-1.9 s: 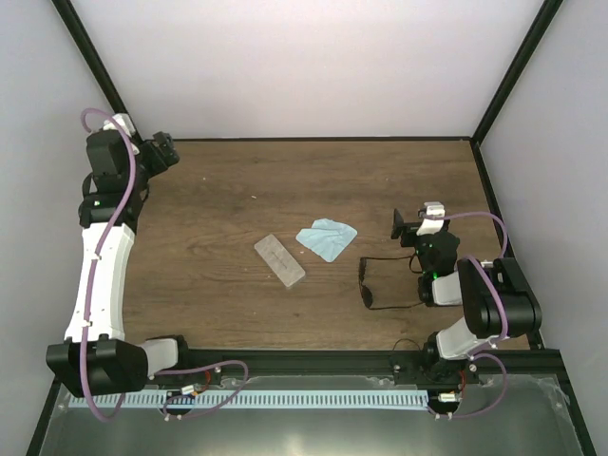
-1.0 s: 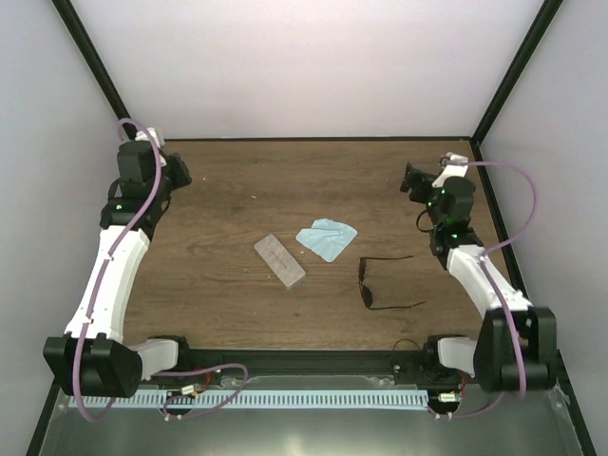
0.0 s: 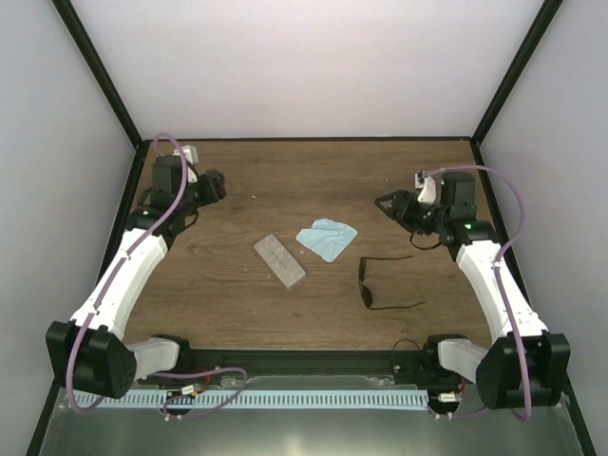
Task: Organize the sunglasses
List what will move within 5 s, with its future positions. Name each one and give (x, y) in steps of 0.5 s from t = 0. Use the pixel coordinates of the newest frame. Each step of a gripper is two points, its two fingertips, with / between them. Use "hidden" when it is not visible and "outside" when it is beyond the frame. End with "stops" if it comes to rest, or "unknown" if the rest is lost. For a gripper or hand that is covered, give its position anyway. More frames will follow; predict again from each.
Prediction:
grey glasses case with green lining: (279, 261) (279, 261) (279, 261) (279, 261) (279, 261) (279, 261) (282, 240) (274, 213) (268, 215) (270, 214) (271, 211)
robot's left gripper: (201, 182)/(223, 176) (184, 210)/(217, 198) (181, 233)/(214, 221) (184, 242)/(217, 231) (184, 244)/(217, 233) (184, 244)/(217, 233) (207, 240)/(236, 231) (235, 223)/(256, 216) (242, 220)/(261, 213) (242, 219)/(262, 213) (237, 221)/(260, 216)
robot's right gripper: (375, 201)/(386, 210) (286, 229)/(317, 223) (270, 261)/(300, 245) (269, 275)/(294, 259) (271, 272)/(295, 256) (273, 272)/(293, 259) (270, 259)/(291, 250) (270, 218)/(289, 218) (265, 220)/(282, 222) (265, 218)/(282, 221) (269, 213)/(285, 217)

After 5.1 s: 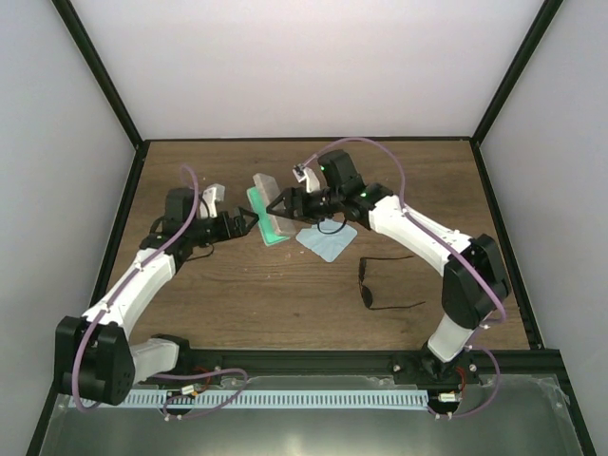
grey glasses case with green lining: (272, 210) (268, 211) (273, 249) (273, 252) (273, 252) (273, 252) (277, 246) (276, 235) (266, 224) (265, 210) (264, 212)
robot's left gripper: (236, 224)/(259, 218) (230, 220)/(255, 215) (216, 235)/(243, 232) (221, 238)/(240, 237) (244, 232)/(261, 235) (245, 229)/(260, 234) (250, 234)/(259, 237) (252, 238)/(252, 238) (231, 226)/(235, 226) (223, 224)/(244, 219) (221, 222)/(243, 217)
robot's right gripper: (268, 210)/(284, 214) (266, 210)/(281, 214) (269, 245)/(284, 249) (269, 251)/(288, 252) (276, 243)/(300, 240) (293, 231)/(318, 228) (295, 232)/(321, 228) (298, 229)/(325, 226) (315, 223)/(325, 223) (332, 246)/(338, 246) (324, 264)/(325, 264)

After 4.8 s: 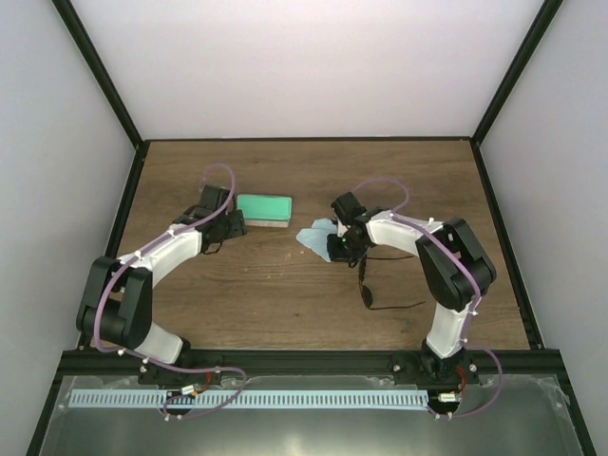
grey glasses case with green lining: (264, 211) (264, 213) (263, 215) (262, 218) (262, 220) stops
light blue cleaning cloth: (327, 238) (324, 244) (321, 250) (317, 257) (314, 264) (311, 271) (309, 276) stops
robot's left gripper: (221, 227)/(242, 222) (221, 216)/(243, 212) (240, 207)/(259, 205) (244, 225)/(262, 223) (242, 234)/(260, 232) (241, 221)/(269, 220) (247, 252)/(270, 250) (246, 256)/(268, 254) (251, 257)/(274, 256) (262, 255)/(286, 255) (277, 256)/(289, 257)
robot's right gripper: (331, 259)/(334, 259) (326, 253)/(326, 253) (326, 254)/(326, 254) (314, 274)/(314, 274) (305, 285)/(306, 285) (304, 280)/(307, 280) (310, 242)/(323, 240) (314, 246)/(322, 244) (319, 246)/(319, 246) stops

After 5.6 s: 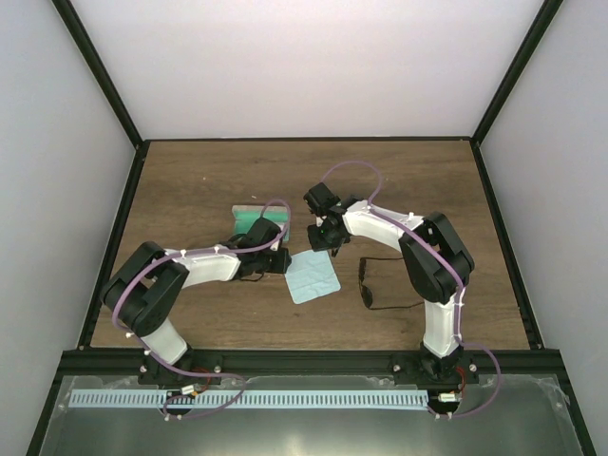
robot's left gripper: (283, 260)/(291, 261) (287, 262)/(287, 262) (292, 264)/(292, 264) (296, 270)/(296, 270) (296, 281)/(296, 282) (295, 274)/(295, 274) (296, 269)/(296, 269) (294, 264)/(295, 264) (291, 265)/(291, 265) stops
robot's right gripper: (321, 244)/(322, 244) (319, 244)/(320, 244) (323, 249)/(323, 249) (324, 256)/(324, 256) (328, 267)/(328, 267) (331, 268)/(331, 268) (328, 261)/(328, 261) (324, 252)/(324, 252) (325, 253)/(325, 253) (321, 245)/(321, 245) (326, 255)/(326, 255)

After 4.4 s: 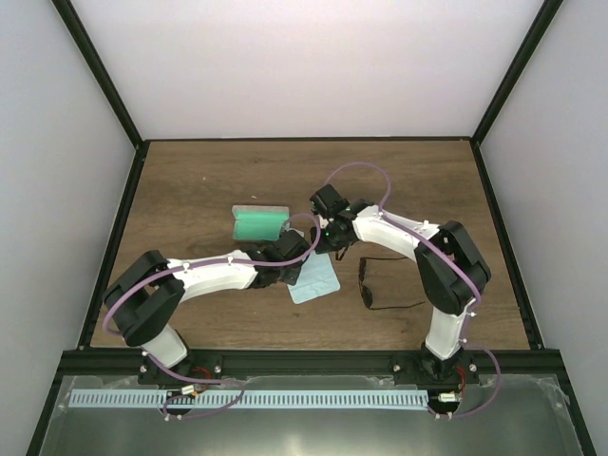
light blue cleaning cloth: (312, 277) (312, 281) (313, 283) (314, 285) (315, 286) stops
robot's left gripper: (288, 264)/(288, 264) (289, 267)/(289, 267) (287, 275)/(287, 275) (292, 279)/(292, 279) (294, 284)/(294, 284) (294, 289)/(295, 289) (298, 292)/(299, 292) (294, 296)/(295, 296) (293, 291)/(296, 292) (286, 283)/(300, 290) (284, 287)/(299, 294)
robot's right gripper: (321, 245)/(321, 245) (325, 254)/(325, 254) (326, 259)/(326, 259) (326, 261)/(326, 261) (328, 271)/(329, 271) (329, 273)/(329, 273) (330, 272)/(330, 272) (330, 272)/(330, 272) (330, 272)/(331, 272) (325, 272)/(329, 271) (311, 274)/(314, 274)

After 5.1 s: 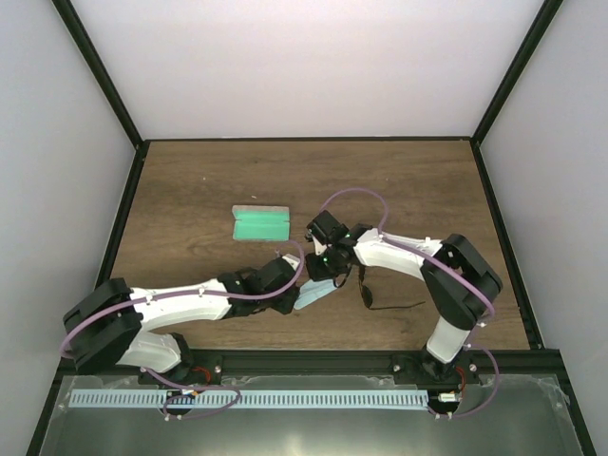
light blue cleaning cloth: (313, 291) (312, 290) (312, 281) (312, 280) (313, 278) (313, 278) (313, 278) (312, 272) (310, 268) stops
robot's left gripper: (284, 288)/(299, 295) (283, 289)/(298, 296) (286, 287)/(301, 295) (281, 284)/(301, 294) (276, 275)/(290, 279) (281, 274)/(294, 277) (280, 279)/(293, 284) (277, 261)/(292, 267) (266, 255)/(289, 263) (264, 265)/(293, 268) (269, 276)/(295, 275)
robot's right gripper: (310, 276)/(313, 275) (308, 280)/(310, 279) (306, 268)/(309, 267) (306, 265)/(311, 264) (314, 246)/(317, 246) (316, 247)/(317, 247) (318, 251)/(319, 251) (319, 252)/(320, 252) (320, 253)/(329, 252) (322, 260)/(333, 259) (326, 262)/(327, 262)

